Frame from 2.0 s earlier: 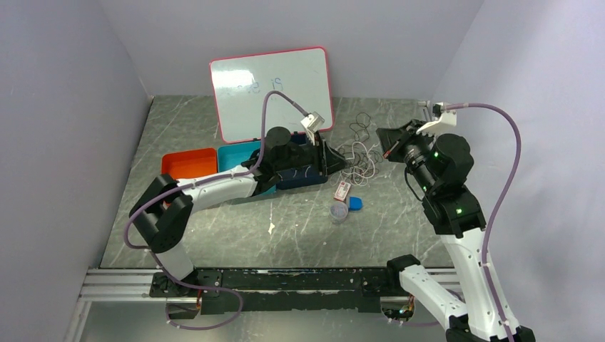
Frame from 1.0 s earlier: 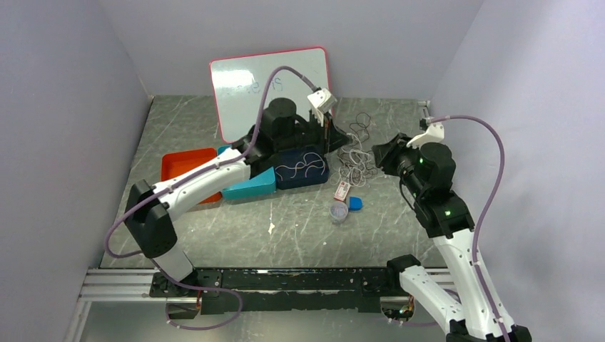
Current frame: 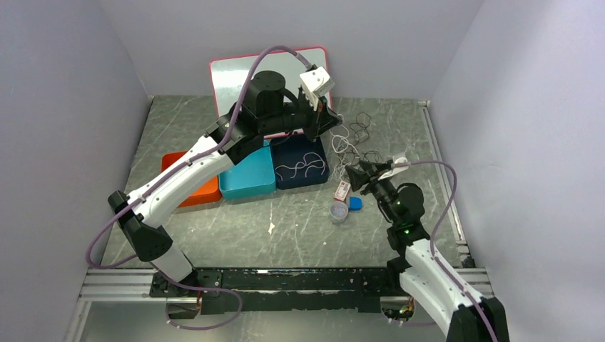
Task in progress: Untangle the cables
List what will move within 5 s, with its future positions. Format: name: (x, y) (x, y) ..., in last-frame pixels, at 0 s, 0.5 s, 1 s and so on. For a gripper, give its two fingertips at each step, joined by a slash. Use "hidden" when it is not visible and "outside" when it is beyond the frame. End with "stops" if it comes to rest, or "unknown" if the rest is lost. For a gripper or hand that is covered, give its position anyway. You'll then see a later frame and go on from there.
white cable: (343, 145) (343, 140) (329, 130) (311, 120) (300, 127) (299, 144) (302, 150) (300, 156) stops
robot's left gripper: (343, 122)/(343, 122) (343, 117)/(343, 117) (334, 111)/(334, 111) (292, 85)/(292, 85) (301, 114)/(301, 114) (299, 123)/(300, 123) (302, 130)/(302, 130) (301, 139)/(301, 139) (299, 158)/(301, 159) (291, 142)/(306, 148) (273, 144)/(288, 151)
robot's right gripper: (347, 165)/(359, 160) (337, 159)/(350, 154) (339, 147)/(343, 147) (348, 150)/(353, 150) (355, 150)/(367, 151) (360, 170)/(377, 173) (361, 174)/(378, 177) (359, 176)/(376, 179) (359, 176)/(376, 179) (360, 177)/(377, 180) (360, 185)/(374, 190)

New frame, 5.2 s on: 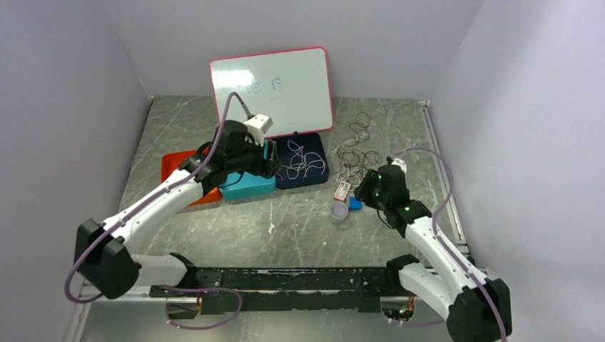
long white cable: (349, 169) (349, 169) (349, 169) (350, 169) (356, 167) (362, 163) (365, 154) (367, 147) (366, 147) (360, 149) (355, 152)
thin black cable: (359, 141) (359, 141) (359, 141) (359, 141) (358, 143) (358, 148) (359, 151) stops
robot's left gripper: (266, 160)/(281, 167) (261, 168)/(276, 174) (260, 169)/(274, 175) (258, 170)/(273, 176) (261, 158)/(276, 167) (301, 137)/(314, 152) (338, 141)/(349, 157) (352, 143)/(362, 160) (362, 145)/(368, 156) (353, 148)/(353, 148) (323, 140)/(324, 140)
robot's right gripper: (356, 190)/(367, 195) (350, 188)/(358, 193) (352, 183)/(357, 187) (357, 175)/(357, 175) (365, 159)/(365, 159) (375, 147)/(375, 147) (375, 137)/(376, 137) (374, 133)/(375, 133) (371, 135)/(371, 135) (380, 141)/(380, 141) (383, 148)/(383, 148)

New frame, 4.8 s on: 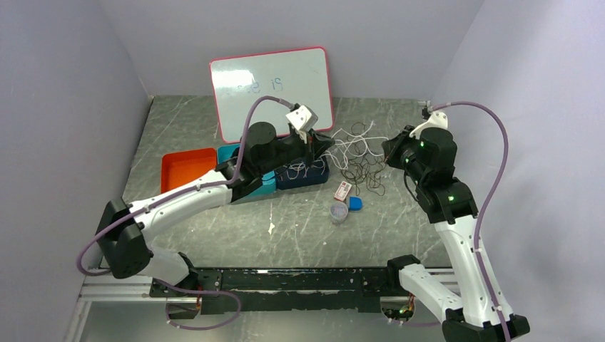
long white cable: (354, 147) (357, 161) (354, 170) (339, 162) (332, 158) (330, 158) (332, 153) (338, 145) (344, 143) (349, 140) (352, 135)
robot's left gripper: (335, 141)/(335, 141) (279, 126)/(279, 126) (272, 137)/(285, 147) (310, 131)/(326, 152) (328, 124)/(344, 148) (339, 123)/(354, 147) (345, 133)/(352, 145) (339, 166)/(343, 173) (324, 194)/(327, 199) (312, 208)/(314, 212) (291, 200)/(301, 212)
robot's right gripper: (385, 143)/(385, 143) (385, 156)/(385, 156) (379, 145)/(379, 145) (359, 128)/(359, 128) (350, 129)/(350, 129) (347, 128)/(347, 128) (350, 125)/(350, 125) (354, 120)/(354, 120) (368, 109)/(368, 109) (384, 95)/(384, 95) (378, 95)/(378, 95)

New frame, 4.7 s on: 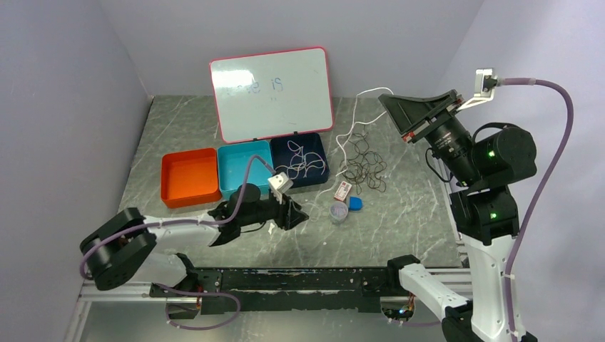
long white cable: (351, 138) (354, 132) (320, 135) (315, 132) (310, 126) (299, 131) (294, 152) (294, 156) (293, 160) stops
robot's left gripper: (302, 208)/(308, 216) (281, 197)/(293, 208) (262, 192)/(278, 198) (257, 195)/(273, 200) (253, 195)/(270, 199) (252, 195)/(268, 199) (251, 196)/(267, 200) stops
robot's right gripper: (383, 94)/(383, 94) (371, 92)/(372, 92) (349, 75)/(349, 75) (322, 84)/(322, 84) (328, 50)/(328, 50) (314, 62)/(314, 63) (310, 106)/(310, 106) (312, 122)/(312, 122) (300, 146)/(300, 146) (299, 163)/(299, 163) (304, 166)/(306, 166)

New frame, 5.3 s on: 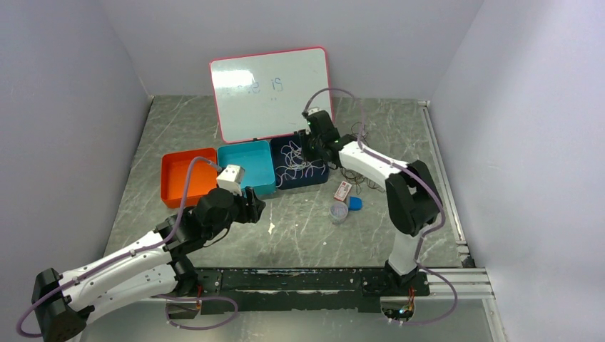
robot's right gripper: (302, 155)/(309, 154) (303, 144)/(315, 141) (301, 167)/(314, 161) (295, 161)/(307, 155) (288, 178)/(298, 175) (286, 174)/(296, 173) (286, 176)/(295, 175) (289, 171)/(289, 171) (288, 157)/(288, 157) (284, 157)/(295, 155) (307, 154)/(320, 152)

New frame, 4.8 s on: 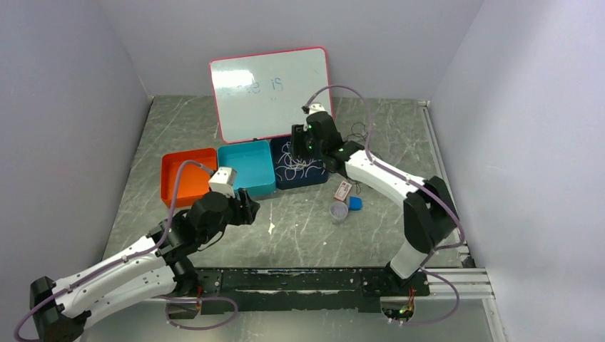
robot's left gripper: (242, 202)/(259, 204) (245, 201)/(262, 204) (248, 202)/(264, 205) (251, 202)/(267, 206) (252, 203)/(268, 206) (250, 203)/(266, 207) (249, 203)/(266, 207) (258, 184)/(277, 193) (301, 152)/(319, 168) (338, 147)/(350, 166) (359, 148)/(364, 157)
robot's right gripper: (290, 149)/(303, 147) (341, 162)/(354, 162) (349, 164)/(362, 164) (355, 126)/(367, 129) (347, 125)/(358, 129) (349, 126)/(355, 129) (358, 126)/(358, 126) (381, 111)/(381, 111) (371, 124)/(372, 124) (366, 133)/(366, 133) (366, 133)/(366, 133)

